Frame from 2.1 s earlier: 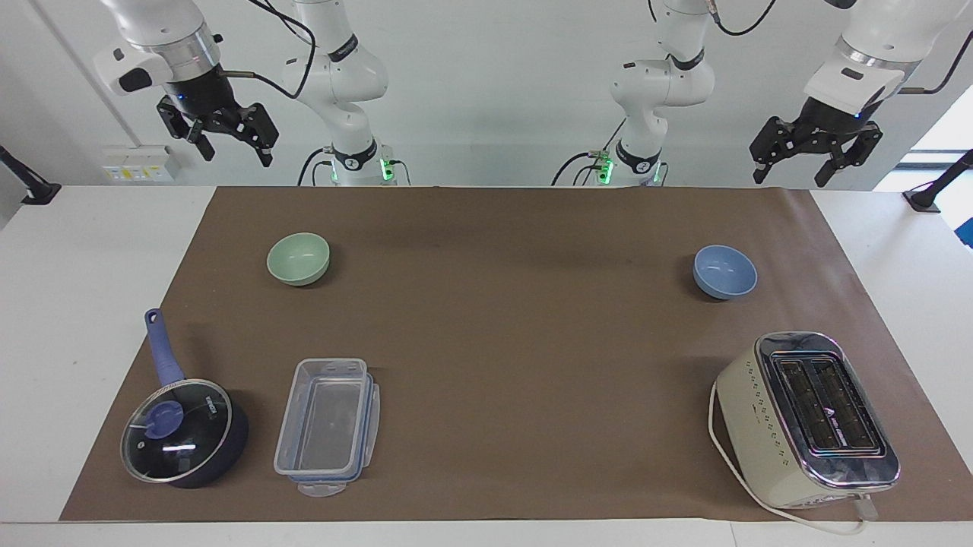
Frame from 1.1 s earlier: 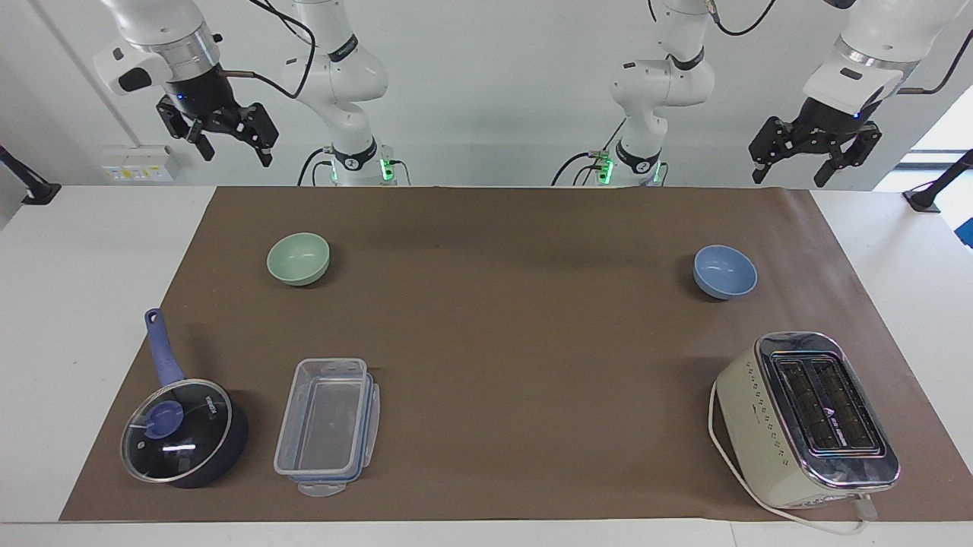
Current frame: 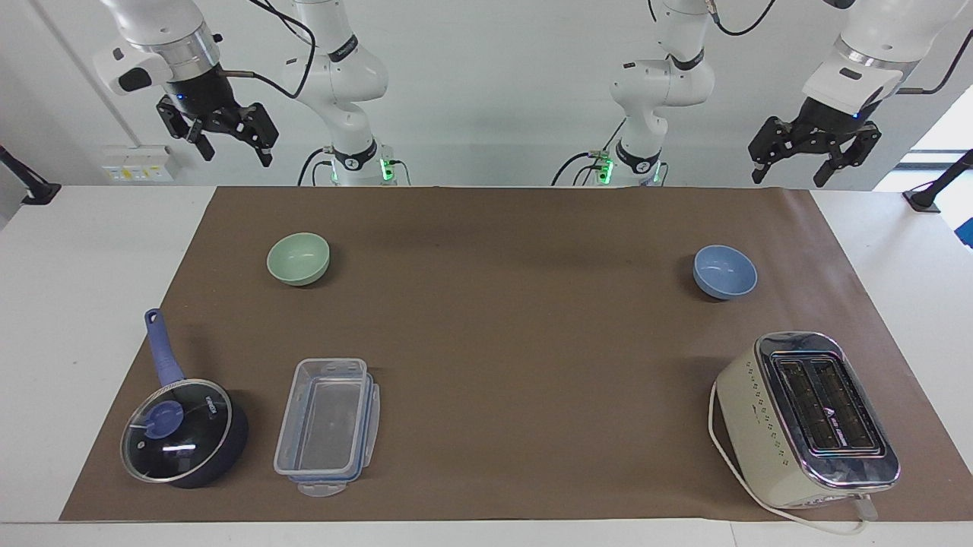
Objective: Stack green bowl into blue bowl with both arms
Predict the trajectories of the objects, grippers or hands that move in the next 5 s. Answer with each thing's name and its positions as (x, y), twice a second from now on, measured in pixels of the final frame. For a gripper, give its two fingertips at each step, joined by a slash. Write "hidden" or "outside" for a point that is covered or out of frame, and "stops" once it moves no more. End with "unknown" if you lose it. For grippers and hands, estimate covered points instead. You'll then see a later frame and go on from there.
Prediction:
blue bowl: (725, 272) (725, 272) (725, 272) (725, 272) (725, 272) (725, 272) (725, 272) (725, 272) (719, 271) (708, 269) (649, 263)
robot's left gripper: (760, 179)/(818, 182) (760, 179)/(818, 182) (764, 180)/(821, 183) (767, 180)/(822, 182) (772, 196)/(821, 203) (763, 236)/(802, 247) (753, 262)/(786, 271) (739, 275)/(764, 281) (745, 281)/(747, 282) (738, 281)/(739, 281) (672, 272)/(673, 273)

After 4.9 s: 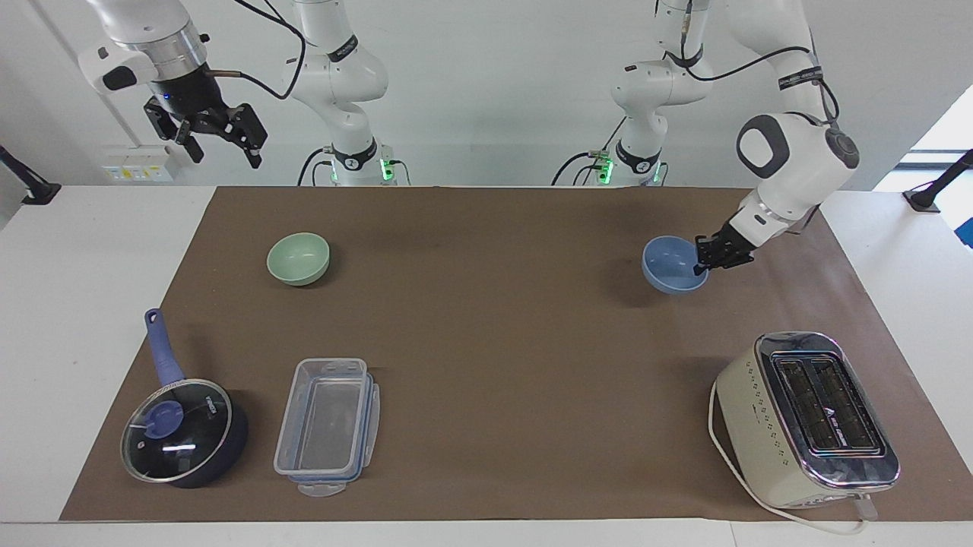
blue bowl: (675, 264) (575, 260) (517, 262) (511, 266) stops
green bowl: (298, 260) (298, 260) (298, 260) (298, 260) (298, 260) (298, 260) (298, 260) (298, 260) (297, 261) (306, 250) (357, 247)
robot's left gripper: (698, 274)/(699, 275) (596, 267)/(597, 267) (540, 268)/(541, 268) (532, 273)/(533, 273) (526, 272)/(534, 273) (523, 267)/(561, 271) (605, 241)/(650, 248) (706, 223)/(758, 226) (753, 205)/(808, 208) (752, 201)/(806, 205) (750, 196)/(804, 200)
robot's right gripper: (201, 159)/(255, 164) (201, 159)/(255, 164) (194, 159)/(248, 165) (193, 166)/(246, 171) (216, 223)/(264, 224) (243, 253)/(284, 251) (250, 261)/(290, 258) (258, 264)/(282, 263) (271, 265)/(273, 265) (271, 254)/(273, 254) (324, 252)/(326, 252)

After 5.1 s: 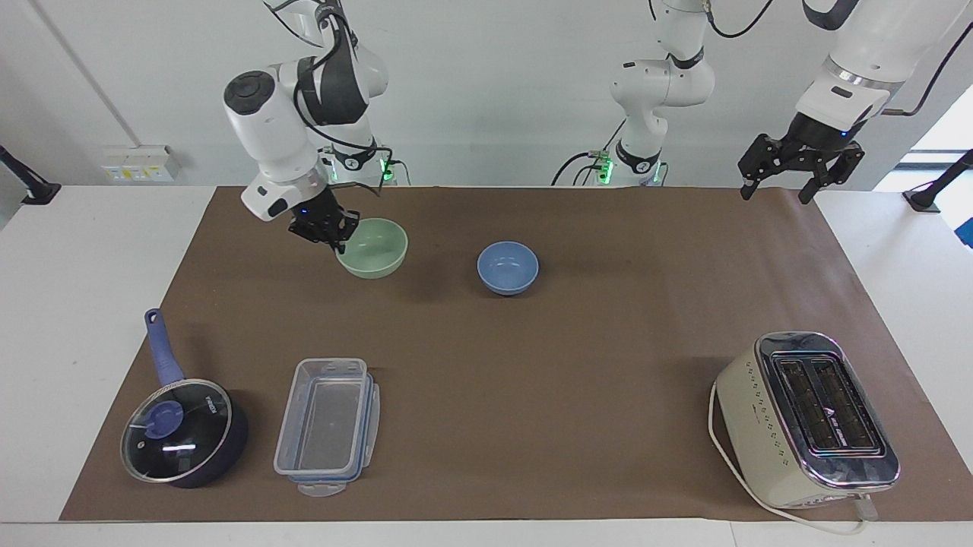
green bowl: (371, 248) (460, 257) (495, 258) (505, 256) (507, 256) (508, 261) stops
robot's right gripper: (341, 251)/(343, 251) (429, 257)/(431, 257) (467, 258)/(469, 258) (475, 256)/(477, 256) (477, 257)/(478, 257) (478, 262)/(480, 262) (473, 262)/(486, 262) (439, 272)/(480, 275) (369, 262)/(413, 268) (280, 223)/(325, 229) (224, 190)/(274, 196)

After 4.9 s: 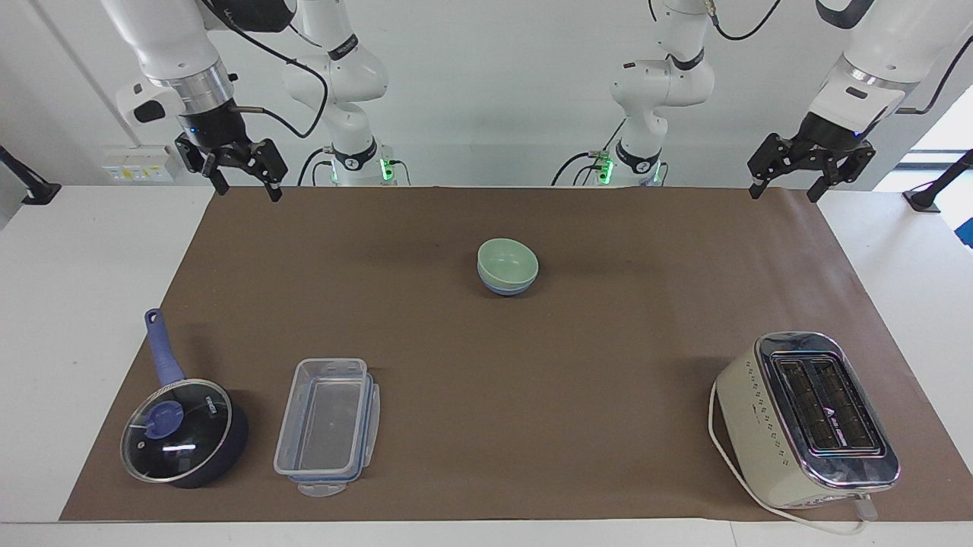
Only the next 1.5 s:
robot's right gripper: (227, 193)/(276, 199) (199, 133)/(255, 137) (202, 144)/(258, 148) (205, 155)/(261, 160)

